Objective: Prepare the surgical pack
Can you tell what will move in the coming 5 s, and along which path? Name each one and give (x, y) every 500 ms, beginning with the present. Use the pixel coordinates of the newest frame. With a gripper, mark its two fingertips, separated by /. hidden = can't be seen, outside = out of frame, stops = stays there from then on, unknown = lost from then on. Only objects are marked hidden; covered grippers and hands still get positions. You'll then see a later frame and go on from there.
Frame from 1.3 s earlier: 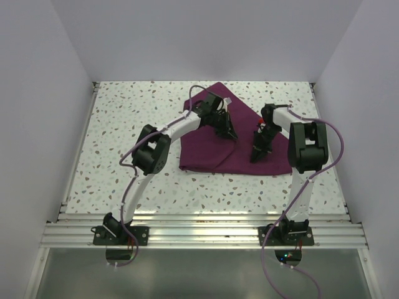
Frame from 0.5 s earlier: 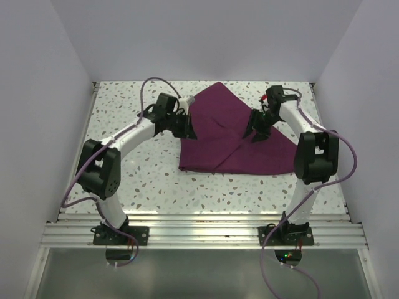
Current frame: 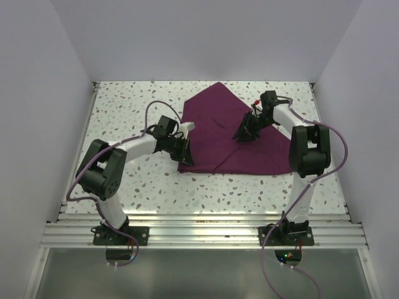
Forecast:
purple surgical cloth: (232, 137) (232, 137) (232, 137) (232, 137) (232, 137) (230, 137) (228, 136) (218, 132) (213, 131) stops
robot's left gripper: (194, 164)/(194, 164) (191, 163)/(191, 163) (187, 165)/(189, 165) (185, 161)/(188, 162) (183, 161)/(186, 162) (182, 158)/(185, 159) (174, 155)/(177, 155) (167, 156)/(171, 155) (172, 153)/(175, 152) (175, 154)/(178, 153) (176, 153)/(179, 152)
robot's right gripper: (233, 138)/(237, 141) (235, 139)/(238, 142) (275, 134)/(286, 143) (301, 153)/(315, 164) (301, 156)/(311, 164) (303, 154)/(308, 158) (287, 137)/(288, 137) (236, 113)/(236, 113) (202, 117)/(203, 117) (190, 120)/(191, 120) (183, 128)/(184, 128)

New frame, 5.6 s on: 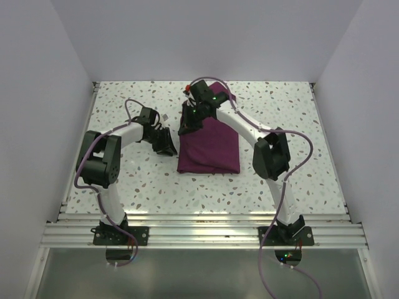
robot's left gripper: (173, 154)/(177, 153) (165, 154)/(171, 152) (170, 138)/(170, 138) (179, 149)/(180, 148) (182, 122)/(185, 121) (198, 122)/(199, 121) (194, 112)/(196, 110) (184, 109)/(186, 107) (175, 104)/(181, 101) (180, 104)/(186, 101) (188, 105)/(188, 105)
robot's right gripper: (180, 134)/(180, 134) (174, 139)/(184, 140) (211, 141)/(212, 141) (218, 156)/(218, 156) (213, 124)/(214, 125) (222, 121)/(224, 123) (225, 106)/(227, 108) (225, 109)/(228, 113) (232, 101)/(242, 108) (230, 100)/(239, 106) (230, 103)/(232, 103)

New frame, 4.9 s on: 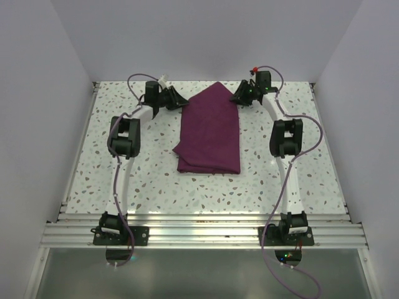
purple surgical cloth: (209, 131) (209, 136) (208, 141) (208, 154) (208, 159) (208, 161) (208, 161) (208, 161) (208, 161) (209, 167) (209, 169)
robot's left gripper: (186, 105)/(189, 103) (185, 104)/(185, 104) (182, 112)/(182, 112) (178, 142)/(178, 142) (177, 156)/(177, 156) (172, 153)/(179, 152) (174, 141)/(180, 140) (174, 144)/(180, 143) (173, 142)/(179, 141) (172, 142)/(177, 140) (173, 153)/(174, 152)
robot's right gripper: (229, 101)/(234, 103) (229, 103)/(229, 103) (232, 111)/(232, 111) (236, 142)/(236, 142) (237, 160)/(237, 160) (233, 147)/(242, 152) (219, 137)/(230, 140) (214, 139)/(222, 141) (213, 149)/(216, 150) (228, 175)/(236, 177) (246, 153)/(248, 154)

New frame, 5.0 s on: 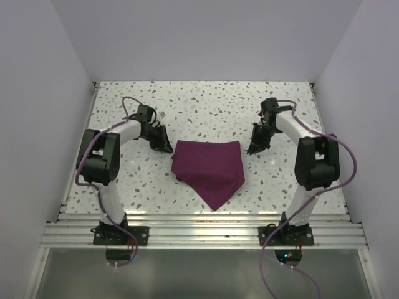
purple surgical cloth: (209, 169) (211, 166) (213, 163) (214, 163) (214, 163) (214, 163) (213, 161) (214, 159) (217, 158) (214, 157) (207, 157)
robot's left gripper: (172, 151)/(173, 151) (181, 165)/(182, 165) (159, 180)/(167, 177) (186, 154)/(199, 159) (200, 169)/(209, 181) (196, 167)/(204, 178) (199, 171)/(204, 177) (204, 171)/(204, 171) (210, 168)/(210, 168) (212, 165)/(212, 165) (213, 165)/(213, 165)
robot's right gripper: (248, 153)/(250, 154) (228, 148)/(230, 149) (215, 120)/(223, 124) (246, 138)/(263, 147) (255, 157)/(272, 168) (252, 159)/(269, 171) (251, 161)/(267, 173) (243, 162)/(259, 174) (232, 165)/(240, 172) (229, 162)/(230, 163) (212, 158)/(213, 159)

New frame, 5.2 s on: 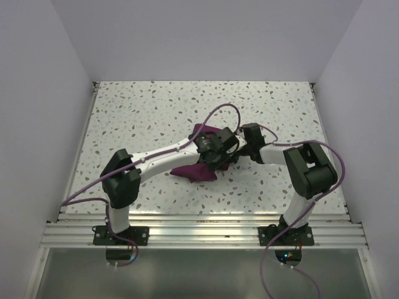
purple surgical cloth: (204, 156) (203, 156) (200, 156) (197, 156) (199, 157) (198, 157) (198, 158) (201, 160) (202, 167) (203, 170) (200, 171)
robot's right gripper: (211, 156)/(212, 157) (222, 154)/(226, 157) (209, 154)/(209, 154) (200, 156)/(202, 157) (222, 151)/(225, 153) (212, 158)/(212, 158) (216, 154)/(216, 154) (225, 152)/(225, 152) (207, 150)/(207, 150) (228, 143)/(228, 143) (204, 169)/(204, 169)

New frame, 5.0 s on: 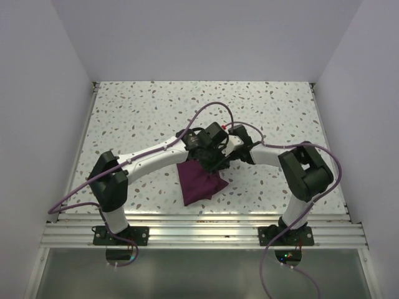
robot's left gripper: (215, 171)/(215, 171) (216, 171)/(219, 175) (194, 150)/(202, 155) (189, 175)/(189, 175) (184, 166)/(184, 166) (184, 135)/(191, 137) (202, 133)/(215, 138) (212, 149)/(224, 158) (213, 152)/(223, 159) (217, 157)/(217, 157) (217, 155)/(217, 155)
robot's right gripper: (204, 169)/(204, 169) (226, 149)/(230, 152) (212, 141)/(221, 147) (203, 147)/(212, 152) (207, 150)/(208, 150) (211, 151)/(220, 159) (233, 142)/(245, 153) (241, 157)/(252, 167) (241, 158)/(250, 167) (229, 163)/(232, 165) (222, 161)/(222, 161)

